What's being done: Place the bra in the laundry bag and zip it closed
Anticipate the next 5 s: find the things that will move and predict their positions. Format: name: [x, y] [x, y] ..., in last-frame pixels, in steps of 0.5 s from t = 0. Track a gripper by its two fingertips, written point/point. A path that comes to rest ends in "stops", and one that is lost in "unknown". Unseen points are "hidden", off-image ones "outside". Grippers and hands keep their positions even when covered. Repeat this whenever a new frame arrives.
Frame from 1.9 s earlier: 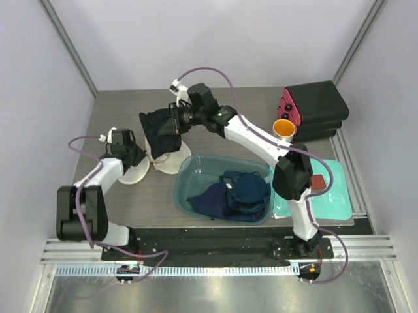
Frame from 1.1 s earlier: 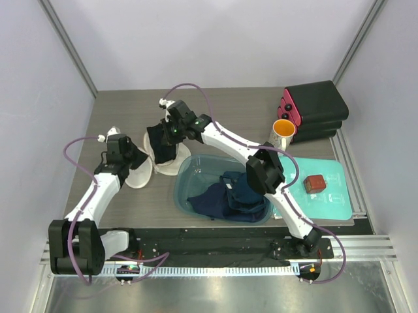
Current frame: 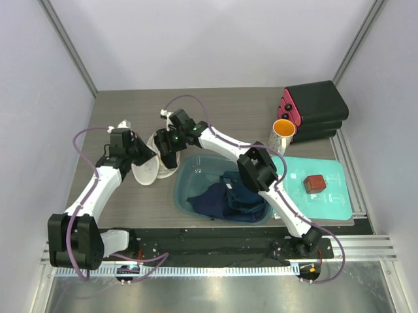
black bra: [167, 150] [168, 149] [168, 149] [169, 149] [170, 149] [169, 142] [172, 143] [172, 145] stops
white mesh laundry bag: [155, 160] [155, 160] [155, 160] [155, 160] [156, 160] [162, 152] [165, 151] [165, 152] [162, 155] stops
robot's left gripper: [155, 153]/[155, 153] [155, 153]/[155, 153] [155, 153]/[155, 153] [155, 154]/[155, 154] [155, 154]/[155, 154] [153, 146]/[153, 146] [152, 145]/[152, 145] [147, 149]/[147, 149] [142, 143]/[145, 141] [172, 141]/[172, 141] [182, 142]/[182, 142]
robot's right gripper: [158, 156]/[169, 152] [162, 140]/[176, 135] [186, 133]/[193, 132] [177, 147]/[184, 147] [179, 150]/[179, 150] [180, 134]/[180, 134] [188, 135]/[188, 135] [180, 132]/[180, 132] stops

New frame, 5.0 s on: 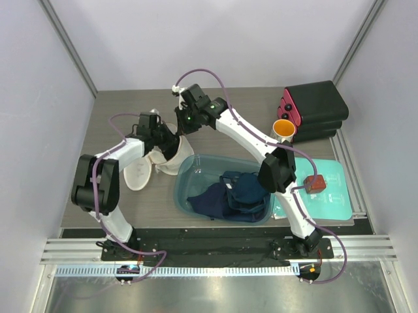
black bra: [170, 147] [170, 146] [170, 146] [172, 144] hidden [177, 142] [177, 142] [177, 142] [177, 142] [176, 142] hidden
white mesh laundry bag: [160, 156] [159, 156] [159, 156] [162, 157] [163, 153] [167, 154] [167, 154] [166, 154] [165, 152] [163, 147] [176, 145]
robot's left gripper: [182, 142]/[182, 142] [174, 137]/[176, 135] [175, 133]/[177, 132] [189, 141]/[190, 140] [176, 139]/[181, 135] [145, 158]/[158, 147] [137, 192]/[141, 174] [143, 188]/[142, 174] [141, 181]/[140, 176] [129, 158]/[129, 158] [164, 141]/[164, 141]
robot's right gripper: [178, 134]/[178, 134] [180, 133]/[180, 133] [180, 134]/[180, 134] [177, 131]/[177, 131] [177, 126]/[177, 126] [183, 130]/[184, 130] [183, 131]/[184, 131] [182, 132]/[183, 132] [181, 132]/[182, 132] stops

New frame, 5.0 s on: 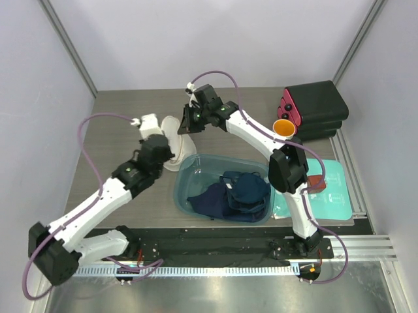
white mesh laundry bag: [176, 145] [178, 139] [178, 142] [180, 144] [181, 143] [181, 143] [183, 142] [177, 140] [172, 134] [170, 133] [176, 137]
robot's left gripper: [166, 142]/[166, 142] [168, 136]/[169, 136] [178, 135]/[184, 136] [149, 126]/[172, 123] [157, 154]/[172, 144] [162, 140]/[176, 132] [169, 136]/[174, 133] [165, 147]/[165, 146] [151, 149]/[162, 139] [145, 133]/[161, 122] [166, 141]/[169, 139]
robot's right gripper: [179, 133]/[180, 133] [190, 134]/[190, 134] [189, 130]/[190, 130] [195, 126]/[197, 127] [192, 120]/[195, 121] [202, 118]/[215, 120] [195, 141]/[202, 141] [189, 146]/[192, 146] [193, 118]/[201, 118] [180, 151]/[192, 150] [187, 150]/[201, 149]

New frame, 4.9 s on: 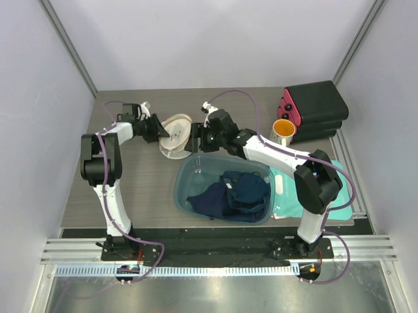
white mesh laundry bag: [176, 136] [174, 140] [171, 140] [168, 138] [167, 138] [167, 138] [170, 136] [172, 136] [169, 140] [170, 145] [178, 149]
robot's left gripper: [164, 139]/[170, 136] [164, 153]/[165, 153] [158, 148]/[158, 147] [156, 145]/[156, 144] [156, 145]/[156, 145] [149, 154]/[157, 141] [165, 152]/[174, 149] [169, 147]/[177, 145] [161, 149]/[162, 149] [170, 160]/[170, 159] [180, 153]/[180, 153]
robot's right gripper: [186, 148]/[200, 147] [196, 144]/[209, 144] [184, 139]/[197, 142] [175, 147]/[186, 151] [173, 145]/[181, 149] [175, 141]/[176, 142] [175, 132]/[176, 133] [175, 132]/[176, 134] [176, 137]/[177, 138] [177, 129]/[182, 132] [189, 141]/[203, 148]

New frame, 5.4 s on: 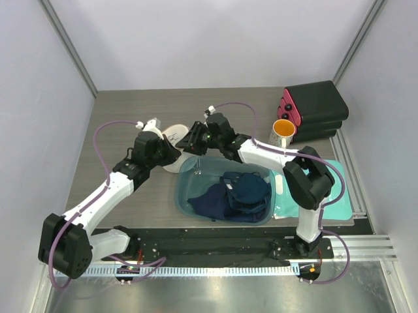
white mesh laundry bag: [178, 148] [173, 148] [169, 147] [170, 147] [166, 146] [164, 159] [167, 156] [165, 149] [161, 159] [164, 162] [164, 154]
robot's left gripper: [180, 152]/[180, 152] [165, 153]/[165, 153] [173, 154]/[173, 154] [175, 152]/[175, 152] [164, 151]/[164, 151] [166, 148]/[166, 148] [172, 148]/[172, 148] [169, 147]/[169, 147] [155, 151]/[155, 151] [166, 149]/[166, 149] [167, 149]/[167, 149]
robot's right gripper: [177, 145]/[182, 148] [179, 129]/[179, 129] [187, 135]/[200, 142] [170, 144]/[179, 149] [173, 130]/[173, 131] [184, 128]/[193, 133] [168, 140]/[177, 146] [168, 139]/[169, 139] [179, 130]/[181, 131] [184, 140]/[195, 145] [170, 141]/[173, 143]

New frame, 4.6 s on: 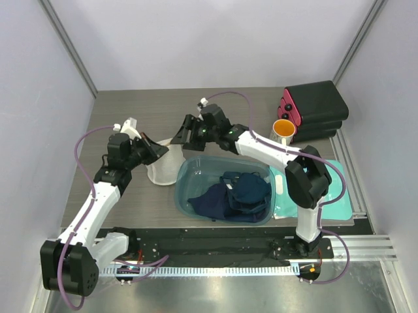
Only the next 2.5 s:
white mesh laundry bag: [165, 162] [164, 151] [165, 148] [194, 124] [200, 122] [200, 122]
robot's left gripper: [167, 148]/[167, 148] [165, 150]/[165, 150] [150, 154]/[151, 153] [161, 157]/[170, 153] [192, 167]/[202, 167] [209, 186]/[222, 190]
robot's right gripper: [173, 142]/[184, 146] [171, 138]/[172, 138] [174, 134]/[174, 135] [209, 112]/[211, 113] [226, 120]/[239, 125] [249, 148]/[271, 152]

